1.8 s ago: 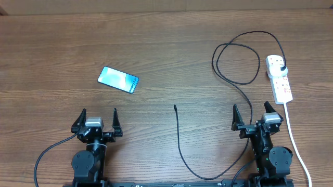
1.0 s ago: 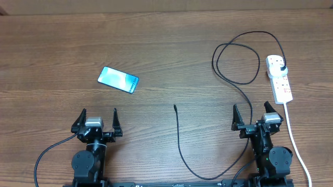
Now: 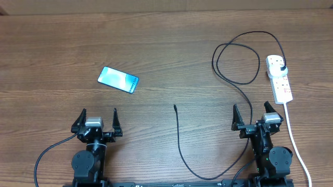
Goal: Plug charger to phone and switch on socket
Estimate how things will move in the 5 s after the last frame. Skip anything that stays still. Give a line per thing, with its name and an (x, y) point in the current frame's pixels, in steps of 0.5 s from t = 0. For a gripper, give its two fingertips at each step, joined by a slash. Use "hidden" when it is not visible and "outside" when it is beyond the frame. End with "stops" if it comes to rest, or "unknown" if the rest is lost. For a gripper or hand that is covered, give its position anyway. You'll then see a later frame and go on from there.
robot's left gripper: (86, 110)/(115, 110) (86, 110)/(115, 110) (86, 110)/(115, 110) (86, 110)/(115, 110) (86, 110)/(115, 110) (86, 110)/(115, 110) (86, 110)/(115, 110) (84, 109)/(113, 108) (77, 98)/(109, 97) (77, 80)/(107, 75) (96, 83)/(121, 77)

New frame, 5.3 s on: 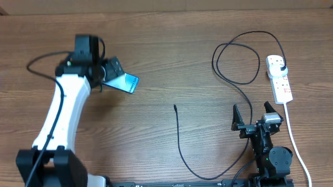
robot's left gripper: (94, 80)/(117, 68) (97, 71)/(116, 52) (107, 80)/(123, 62) (113, 88)/(126, 71) (114, 89)/(126, 71) (114, 89)/(126, 71) (114, 86)/(126, 68) (115, 89)/(125, 70) (115, 88)/(125, 70) (114, 89)/(124, 71) (113, 91)/(123, 72)

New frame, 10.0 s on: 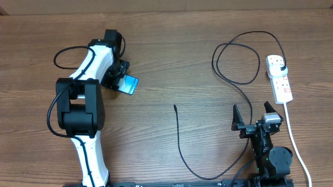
blue-screen smartphone: (118, 81) (118, 81) (118, 81) (118, 80) (118, 80) (118, 81) (118, 72) (126, 59) (140, 56) (148, 54) (155, 52)
robot's left gripper: (115, 90)/(122, 75) (115, 89)/(122, 75) (115, 89)/(122, 75) (115, 89)/(122, 75) (115, 88)/(122, 74) (115, 88)/(122, 74) (113, 79)/(121, 65) (123, 66)/(132, 51) (145, 64)/(152, 46) (155, 60)/(160, 41) (158, 58)/(162, 38)

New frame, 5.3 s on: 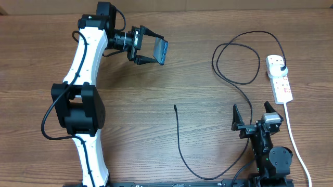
blue-screen smartphone: (160, 51) (160, 51) (160, 51) (160, 51) (159, 51) (151, 55) (149, 58) (146, 61) (145, 63) stops
robot's left gripper: (158, 58)/(162, 38) (158, 58)/(162, 38) (158, 58)/(162, 38) (158, 58)/(162, 38) (157, 59)/(162, 39) (148, 63)/(155, 45) (141, 69)/(151, 53) (144, 71)/(154, 55) stops
robot's right gripper: (236, 106)/(265, 103) (236, 106)/(265, 103) (236, 106)/(265, 103) (236, 106)/(265, 103) (236, 106)/(265, 103) (236, 106)/(265, 103) (236, 106)/(265, 103) (237, 105)/(266, 102) (236, 105)/(264, 101) (223, 84)/(247, 76) (197, 73)/(201, 64)

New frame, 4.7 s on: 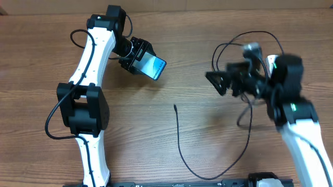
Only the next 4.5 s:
blue-screen smartphone: (145, 63) (145, 63) (153, 67) (162, 71) (164, 72) (172, 75) stops
robot's left gripper: (145, 72)/(154, 56) (145, 72)/(154, 56) (156, 76)/(164, 60) (163, 79)/(170, 62) (167, 80)/(175, 64) (174, 83)/(182, 67) (174, 83)/(183, 67) stops
robot's right gripper: (207, 74)/(225, 65) (192, 74)/(194, 68) (176, 65)/(189, 70) (174, 66)/(188, 74) (170, 71)/(185, 78) (171, 71)/(185, 77) (176, 73)/(183, 76) (178, 74)/(182, 75) (179, 74)/(181, 75) (180, 75)/(181, 75)

